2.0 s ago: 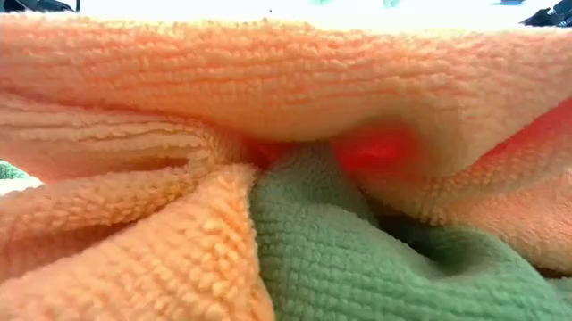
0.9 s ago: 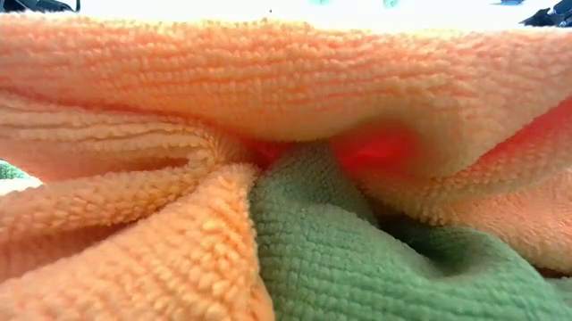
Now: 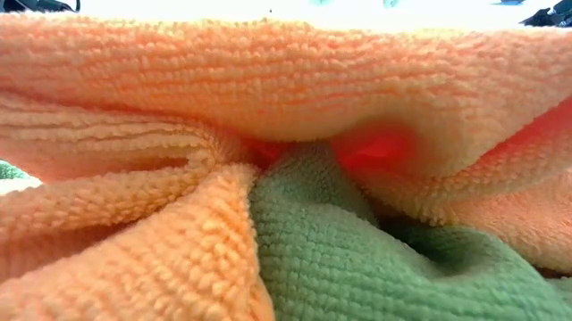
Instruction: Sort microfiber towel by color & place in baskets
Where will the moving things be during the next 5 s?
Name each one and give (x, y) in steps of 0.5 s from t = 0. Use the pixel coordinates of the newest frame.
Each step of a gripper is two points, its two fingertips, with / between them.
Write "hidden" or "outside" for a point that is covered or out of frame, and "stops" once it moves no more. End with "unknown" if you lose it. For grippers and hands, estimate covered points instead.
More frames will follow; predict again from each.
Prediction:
right gripper: (509, 36)/(527, 39) (509, 36)/(527, 39) (509, 36)/(527, 39) (509, 36)/(527, 39) (509, 36)/(527, 39) (492, 36)/(516, 40) (424, 37)/(464, 42) (349, 40)/(387, 43) (340, 51)/(377, 53) (331, 62)/(366, 62) (304, 49)/(315, 49)

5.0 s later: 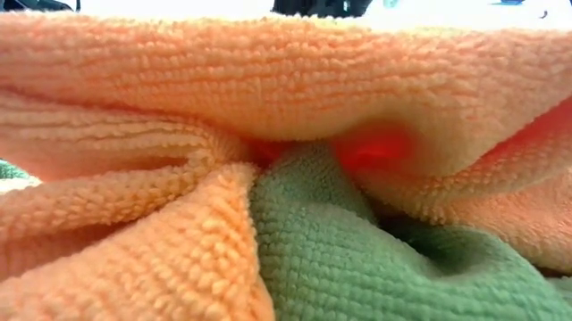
green microfiber towel: hidden (268, 11) (282, 8) hidden hidden hidden hidden hidden hidden hidden hidden
right gripper: (304, 49)/(315, 49) outside outside (304, 16)/(320, 20) (307, 29)/(326, 34) (308, 37)/(331, 43) (314, 42)/(336, 46) (340, 47)/(362, 50) (386, 41)/(408, 45) (432, 35)/(453, 40) (459, 32)/(481, 37)

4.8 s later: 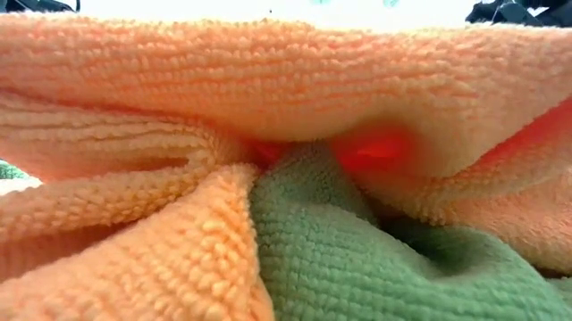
left gripper: outside outside outside (143, 31)/(181, 12) (146, 32)/(175, 18) (148, 32)/(170, 23) (150, 32)/(165, 27) (156, 32)/(170, 27) (161, 32)/(173, 27) outside outside
right gripper: (459, 32)/(481, 37) (459, 32)/(481, 37) (459, 32)/(481, 37) (459, 32)/(481, 37) (459, 32)/(481, 37) (459, 32)/(481, 37) (459, 32)/(481, 37) (459, 32)/(481, 37) (451, 32)/(473, 37) (410, 31)/(432, 37) (369, 29)/(391, 37)

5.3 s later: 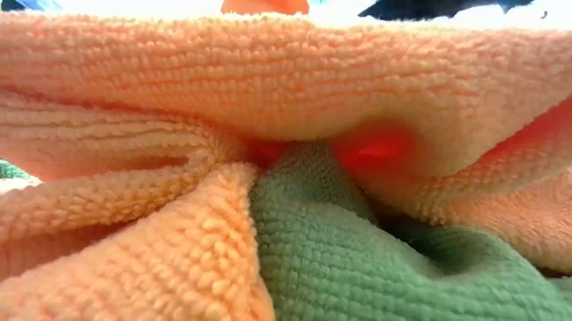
orange microfiber towel: (265, 12) (305, 9) (291, 7) (298, 7) (333, 7) (425, 10) (499, 12) hidden hidden hidden hidden

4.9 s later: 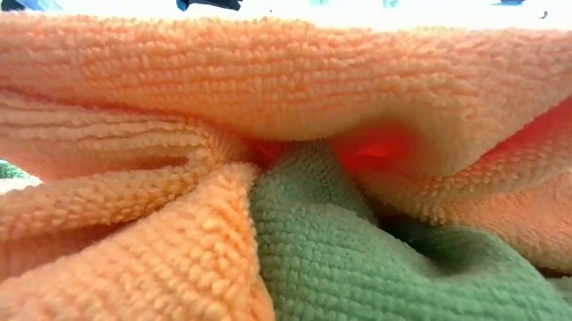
left gripper: (237, 10)/(241, 2) (238, 7)/(241, 2) (238, 7)/(241, 2) (238, 7)/(241, 2) (237, 8)/(241, 2) (231, 10)/(236, 4) (214, 14)/(222, 8) (192, 19)/(202, 12) (180, 20)/(190, 13) (167, 24)/(179, 18) (163, 26)/(175, 20)
right gripper: outside outside outside outside outside outside outside outside (423, 21)/(448, 21) (393, 27)/(420, 34) (420, 45)/(449, 49)

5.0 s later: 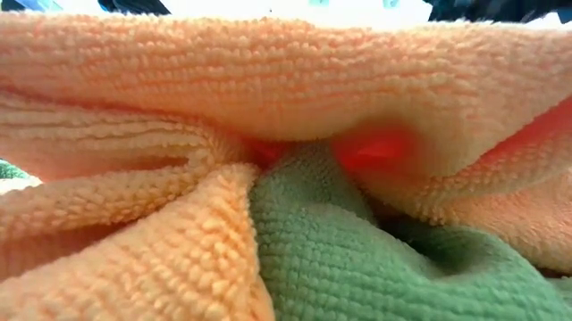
right gripper: (420, 45)/(449, 49) (424, 48)/(451, 51) (442, 42)/(465, 45) (453, 40)/(473, 43) (463, 39)/(482, 42) (474, 38)/(490, 41) (477, 38)/(493, 41) (475, 40)/(492, 42) (467, 38)/(486, 42) (476, 37)/(492, 40) (476, 37)/(492, 40)

